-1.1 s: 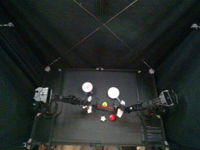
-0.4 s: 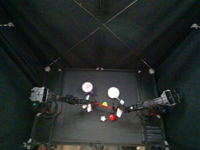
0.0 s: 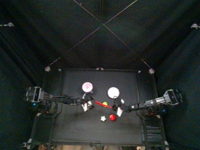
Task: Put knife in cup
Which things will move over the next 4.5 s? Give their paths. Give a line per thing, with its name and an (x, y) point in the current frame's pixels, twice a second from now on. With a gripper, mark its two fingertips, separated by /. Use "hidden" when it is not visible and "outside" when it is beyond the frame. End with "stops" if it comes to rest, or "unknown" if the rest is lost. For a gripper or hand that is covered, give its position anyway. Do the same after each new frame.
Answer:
red knife: (105, 106) (103, 98) (109, 87) (106, 89) (102, 89) (97, 89) (92, 89) (90, 88) (88, 88) (88, 88)
robot's left gripper: (95, 100)/(96, 107) (87, 99)/(87, 106) (81, 98)/(81, 105) (80, 98)/(80, 105) stops
robot's right gripper: (111, 109)/(111, 108) (108, 102)/(108, 102) (113, 95)/(113, 95) (113, 95)/(113, 95) (108, 92)/(108, 91) (104, 89)/(104, 89) (98, 89)/(98, 88) (97, 87)/(97, 87) (95, 87)/(95, 87) (95, 88)/(95, 87)

